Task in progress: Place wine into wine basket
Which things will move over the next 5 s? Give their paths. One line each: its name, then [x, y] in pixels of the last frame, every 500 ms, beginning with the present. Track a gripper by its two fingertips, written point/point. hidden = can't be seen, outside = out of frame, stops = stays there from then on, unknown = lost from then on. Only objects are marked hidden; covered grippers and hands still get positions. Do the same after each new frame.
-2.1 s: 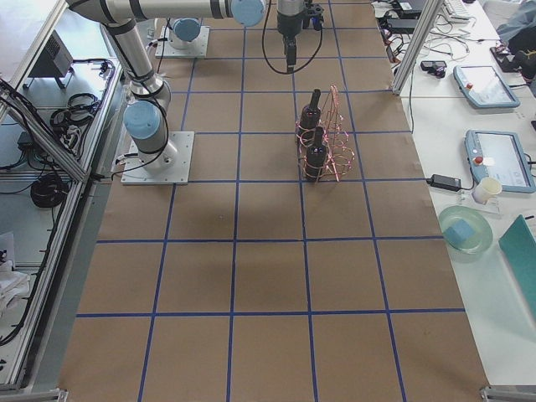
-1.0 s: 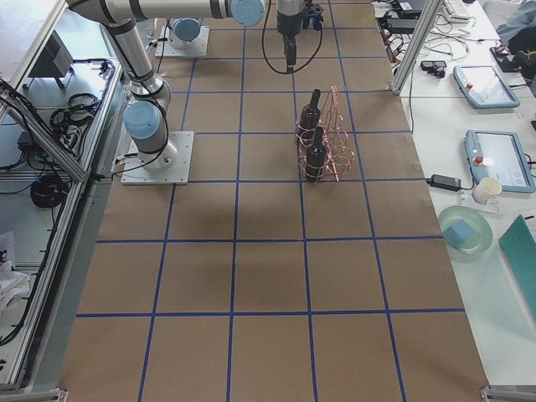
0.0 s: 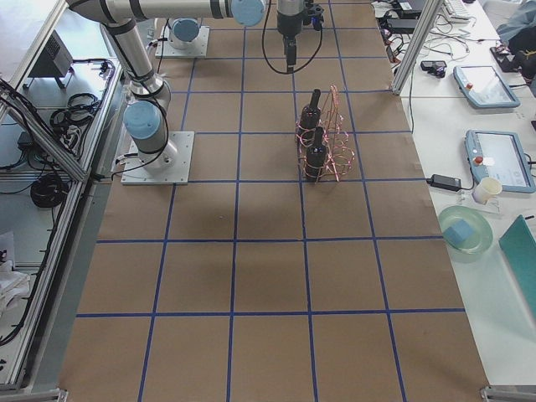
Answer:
dark wine bottle: hidden hidden [292, 33] [277, 47] [263, 61] [259, 63] [255, 66] stops
robot's left gripper: outside outside [290, 4]/[291, 7] [273, 26]/[274, 30] [257, 39]/[257, 43] [253, 42]/[253, 46] [252, 42]/[252, 47] [261, 24]/[262, 36] outside outside outside
robot's right gripper: [287, 56]/[290, 73] [287, 56]/[290, 73] [287, 56]/[290, 73] [287, 56]/[290, 73] [287, 56]/[290, 73] [287, 56]/[290, 73] [288, 56]/[290, 73] [290, 54]/[293, 70] [293, 55]/[296, 71] [287, 38]/[288, 56] [268, 20]/[268, 34]

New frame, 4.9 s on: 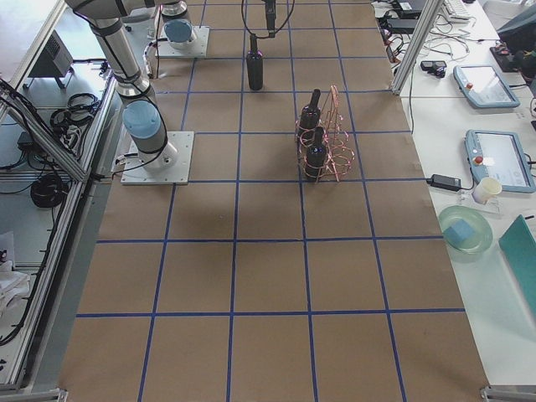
dark wine bottle: [255, 67] [255, 67] [255, 67] [255, 67] [255, 67] [255, 67] [255, 67] [255, 64] [256, 61] [261, 64] [273, 78]
robot's right gripper: [272, 23]/[271, 38] [261, 19]/[260, 33] [257, 32]/[255, 45] [253, 38]/[251, 50] [254, 40]/[254, 52] [255, 42]/[255, 53] [255, 43]/[255, 52] [255, 46]/[255, 52] [255, 44]/[255, 49] [262, 35]/[261, 40] [274, 47]/[275, 52]

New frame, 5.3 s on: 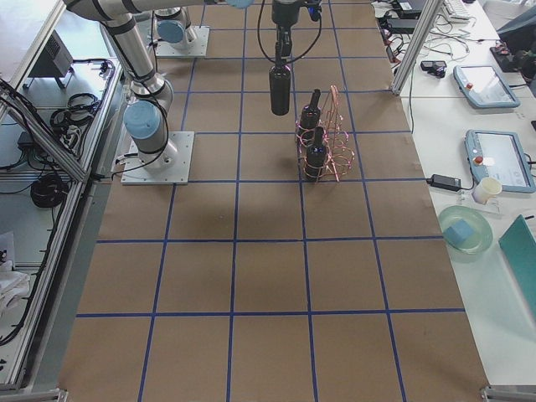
dark wine bottle: [280, 85] [296, 98] [312, 110] [313, 114] [315, 118] [317, 123] [317, 127] [316, 131] [315, 134] stops
robot's right gripper: [283, 63]/[285, 69] [300, 75]/[303, 81] [314, 82]/[317, 89] [320, 89]/[323, 95] [320, 93]/[323, 99] [320, 96]/[323, 102] [320, 103]/[323, 109] [320, 109]/[323, 115] [318, 114]/[321, 121] [319, 116]/[322, 123] [318, 98]/[326, 115]

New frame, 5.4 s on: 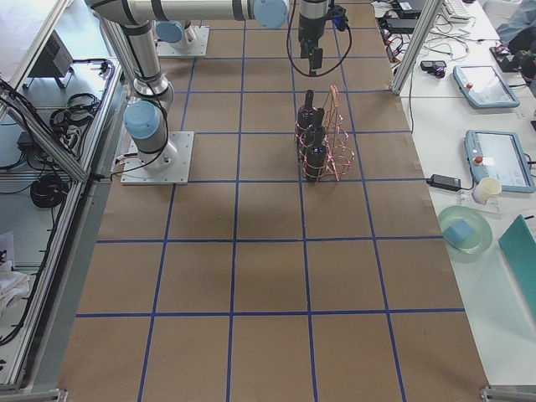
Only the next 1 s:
robot's right gripper: [305, 61]/[313, 77] [290, 37]/[293, 53] [289, 38]/[292, 53]

